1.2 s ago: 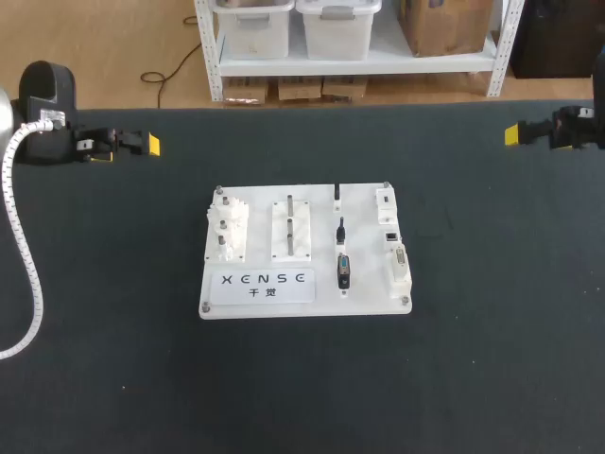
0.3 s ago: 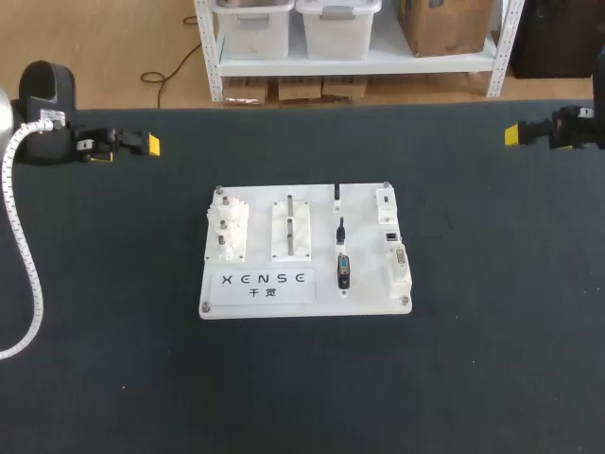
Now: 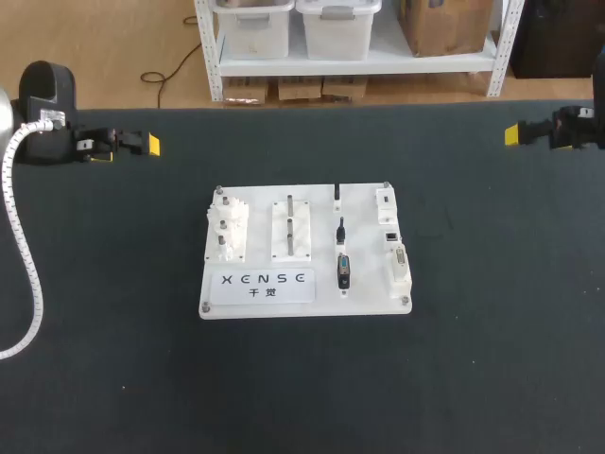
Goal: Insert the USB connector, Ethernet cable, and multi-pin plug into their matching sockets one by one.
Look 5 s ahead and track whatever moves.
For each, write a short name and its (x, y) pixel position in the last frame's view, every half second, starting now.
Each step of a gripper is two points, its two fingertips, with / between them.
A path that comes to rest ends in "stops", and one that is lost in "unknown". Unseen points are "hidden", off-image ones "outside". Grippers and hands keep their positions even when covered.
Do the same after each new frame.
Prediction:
robot's right gripper: (509, 140)/(550, 143) (509, 140)/(550, 143) (490, 133)/(531, 133) (394, 121)/(442, 121) (341, 162)/(392, 157) (326, 185)/(377, 179) (325, 183)/(376, 177) (314, 186)/(366, 180) (314, 197)/(365, 195) (321, 194)/(354, 192) (330, 195)/(349, 194)

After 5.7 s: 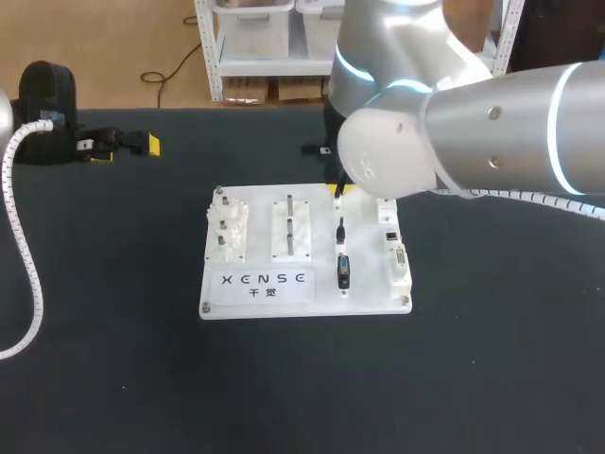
robot's right gripper: (336, 191)/(342, 191) (340, 188)/(345, 188) (350, 173)/(351, 173) (340, 182)/(353, 182) (319, 192)/(369, 194) (320, 195)/(372, 195) (332, 195)/(358, 195) (334, 194)/(352, 194) (335, 195)/(348, 194) (337, 194)/(343, 193) (337, 191)/(342, 191)

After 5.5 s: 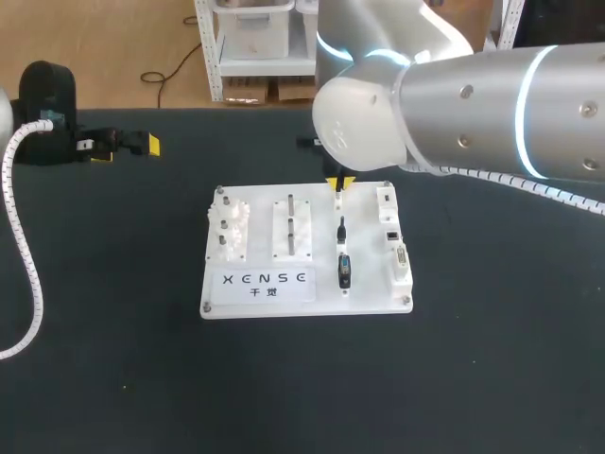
black USB connector: (339, 185) (343, 180) (362, 182) (375, 184) (381, 187) (389, 188) stops
robot's right gripper: (338, 186)/(343, 186) (342, 181)/(347, 181) (359, 182)/(364, 182) (372, 183)/(377, 183) (379, 188)/(385, 187) (386, 189)/(391, 189) stops

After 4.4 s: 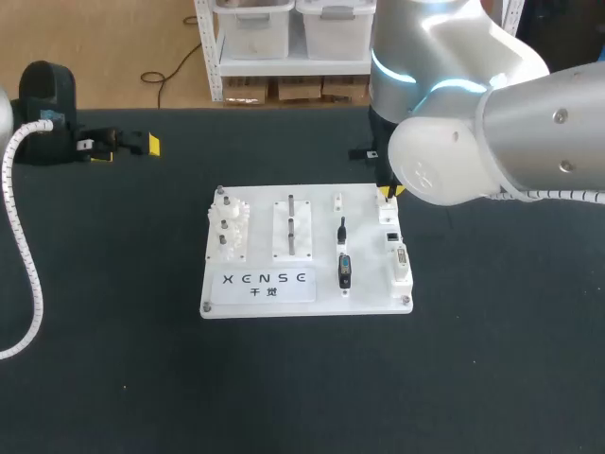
robot's right gripper: (390, 193)/(395, 193) (390, 192)/(395, 191) (390, 192)/(395, 191) (388, 192)/(393, 191) (389, 193)/(394, 193) (388, 191)/(393, 191) (389, 196)/(394, 196) (389, 197)/(394, 197) (373, 189)/(402, 186) (344, 183)/(399, 176) (325, 214)/(379, 206)

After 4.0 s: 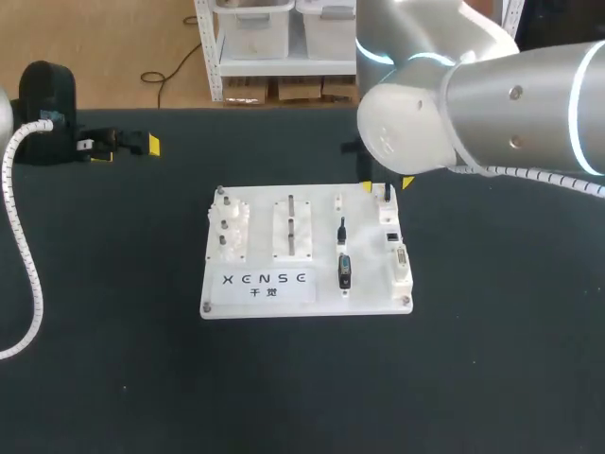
black Ethernet plug: (341, 232) (341, 232) (341, 232) (341, 232) (341, 232) (341, 232) (341, 232) (341, 232) (342, 231) (344, 225) (346, 220)
robot's right gripper: (373, 189)/(402, 186) (344, 183)/(399, 176) (325, 214)/(379, 206) (320, 231)/(373, 221) (316, 237)/(369, 227) (318, 237)/(372, 228) (316, 236)/(369, 227) (320, 239)/(371, 229) (335, 237)/(355, 234) (340, 235)/(349, 233) (340, 230)/(348, 228)

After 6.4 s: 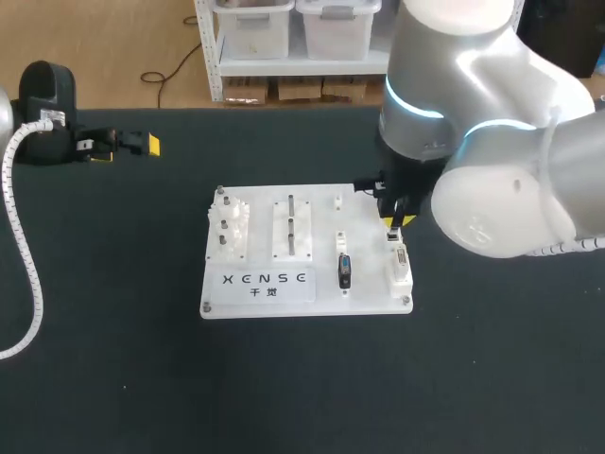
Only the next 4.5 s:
robot's right gripper: (393, 223)/(402, 222) (394, 227)/(403, 227) (393, 227)/(401, 226) (392, 224)/(400, 224) (392, 227)/(401, 226) (394, 233)/(403, 232) (393, 231)/(402, 231) (392, 232)/(401, 232) (381, 226)/(411, 224) (352, 209)/(409, 203)

